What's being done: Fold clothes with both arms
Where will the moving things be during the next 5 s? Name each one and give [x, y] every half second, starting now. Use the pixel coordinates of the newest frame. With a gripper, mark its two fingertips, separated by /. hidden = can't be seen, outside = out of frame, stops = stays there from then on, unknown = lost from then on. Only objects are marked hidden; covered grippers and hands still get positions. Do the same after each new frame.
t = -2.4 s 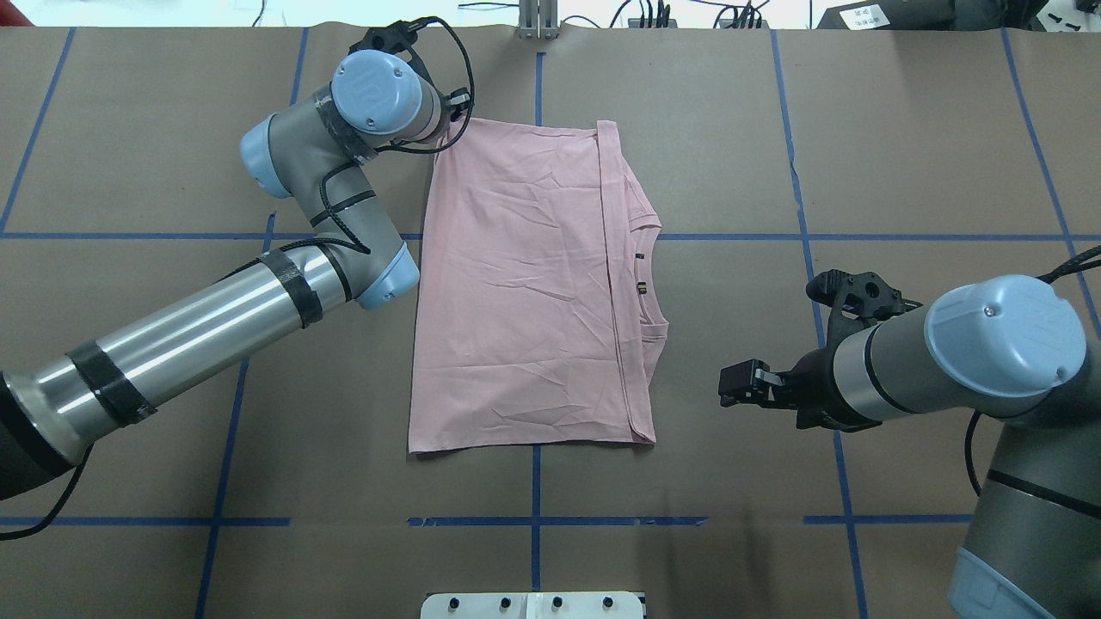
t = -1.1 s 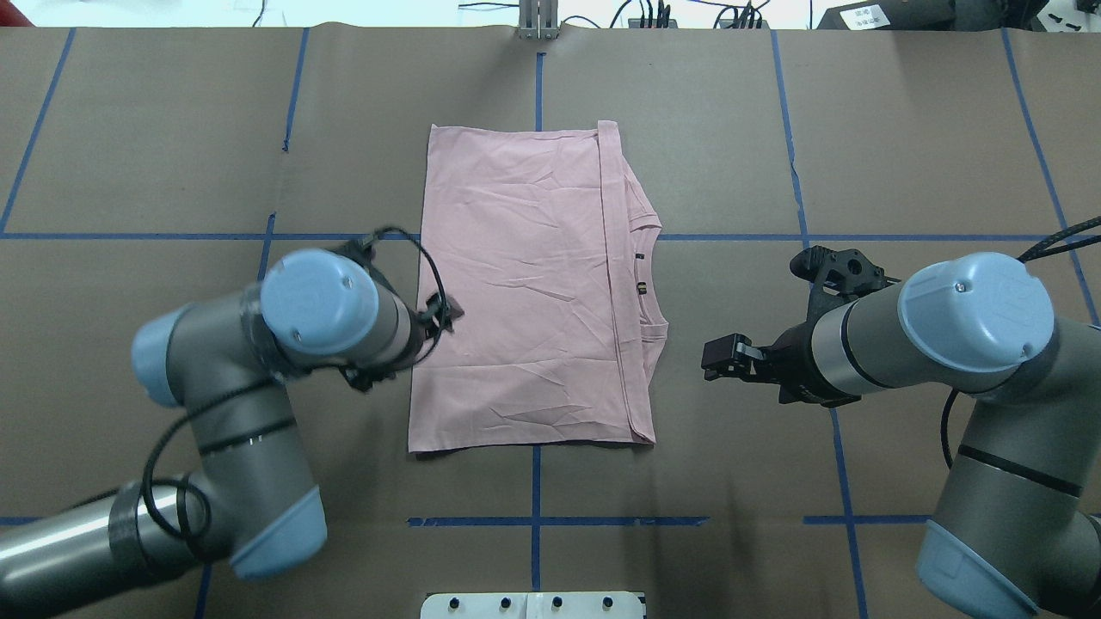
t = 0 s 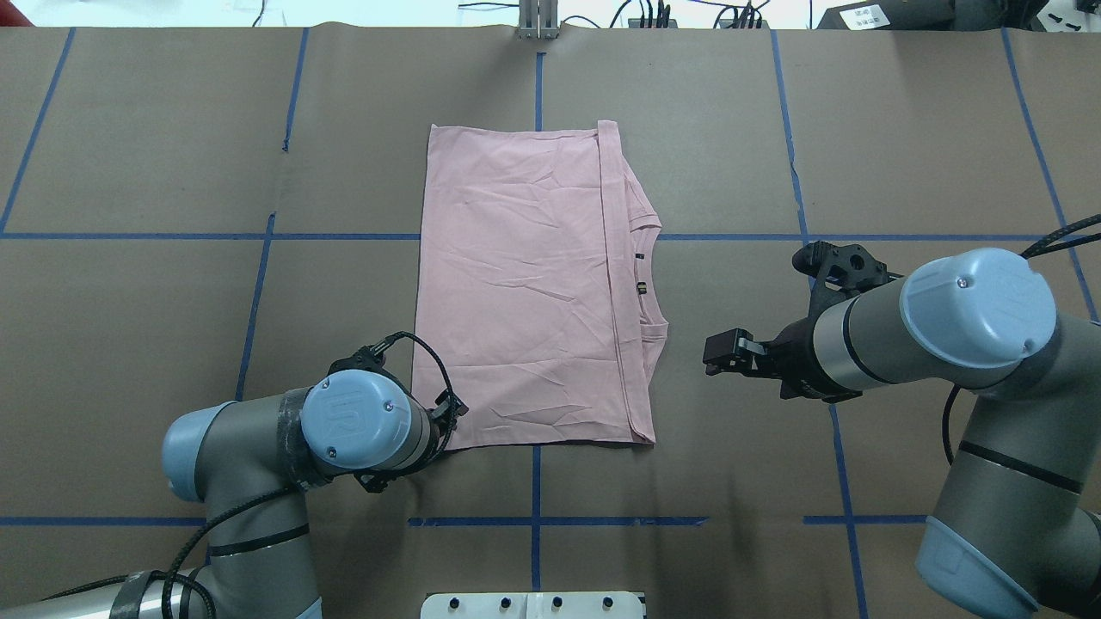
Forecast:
robot's left gripper: [403, 466]/[450, 424] [413, 456]/[442, 430] [428, 446]/[430, 444] stops
robot's right gripper: [710, 368]/[778, 389] [711, 368]/[779, 389] [711, 368]/[779, 389] [699, 366]/[765, 387] [632, 370]/[695, 400] [602, 401]/[662, 432] [597, 415]/[656, 443] [599, 418]/[655, 445] [605, 424]/[643, 442] [606, 420]/[639, 436] [620, 421]/[622, 422]

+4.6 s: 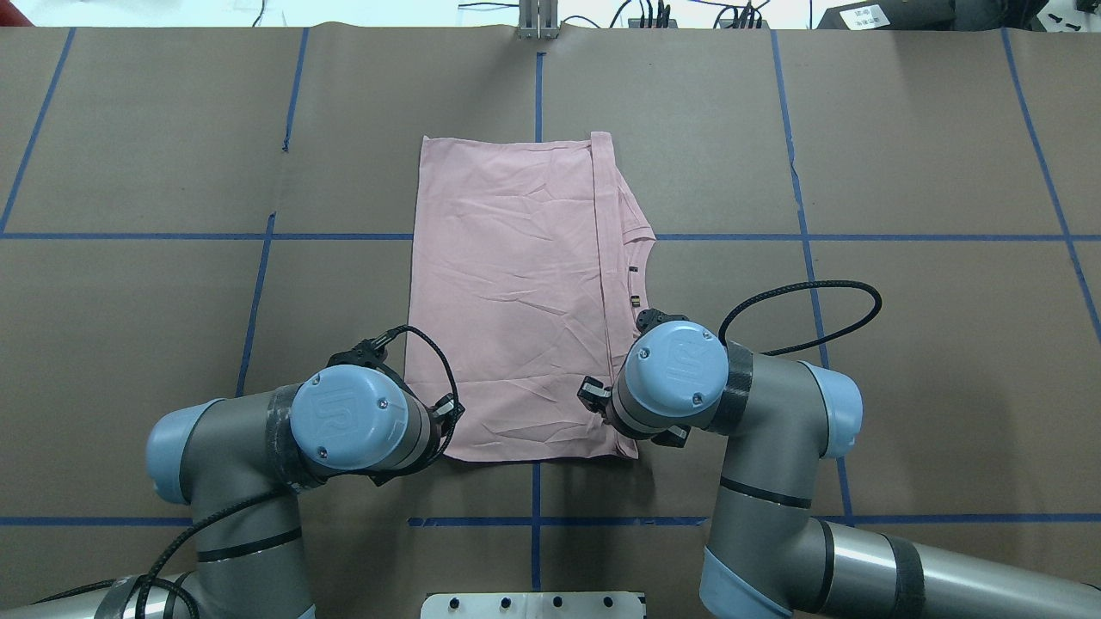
pink shirt: [525, 301] [525, 301] [526, 304] [528, 316] [525, 338] [529, 301] [534, 282] [534, 258] stops
robot's left gripper: [430, 444]/[432, 443] [430, 444]/[432, 443] [430, 444]/[432, 443] [432, 462]/[434, 461] [437, 490]/[439, 488] [424, 386]/[426, 384] [435, 328]/[436, 327] [432, 204]/[437, 200] [372, 134]/[407, 108] [345, 128]/[397, 96] [204, 90]/[269, 78]
robot's right gripper: [608, 417]/[636, 431] [619, 420]/[622, 421] [617, 417]/[619, 418] [630, 430]/[632, 431] [629, 433]/[631, 434] [633, 359]/[636, 360] [621, 296]/[623, 298] [603, 205]/[606, 207] [599, 127]/[624, 141] [628, 89]/[681, 114] [811, 78]/[874, 86]

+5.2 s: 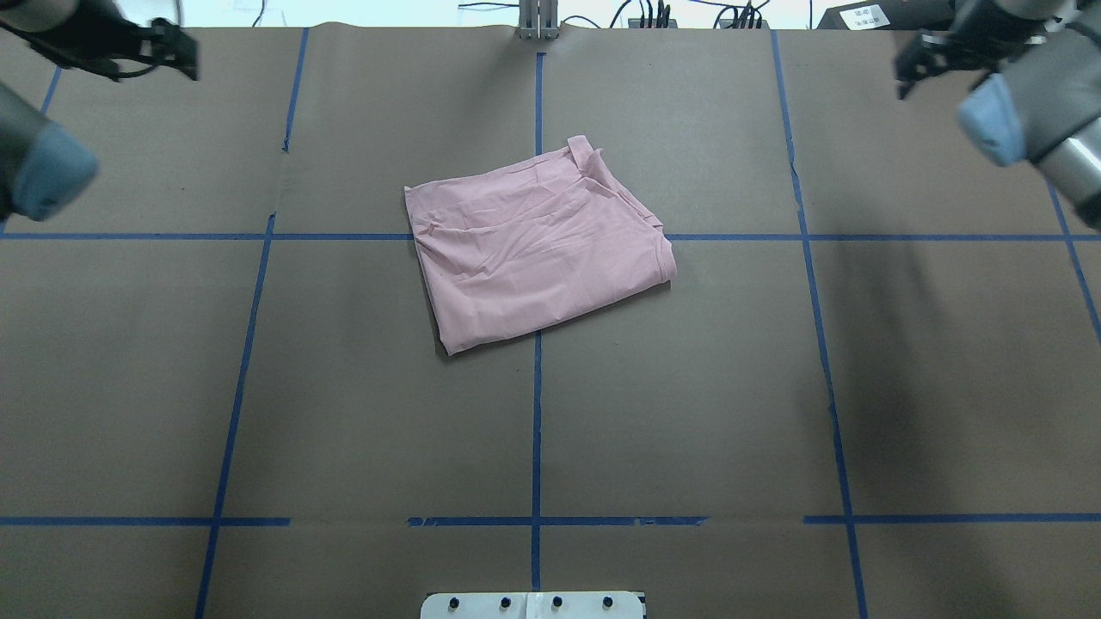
robot's left gripper: [120, 75]/[192, 74] outside outside outside outside outside outside outside outside stops
robot's right gripper: [901, 97]/[968, 97] outside outside outside outside stops

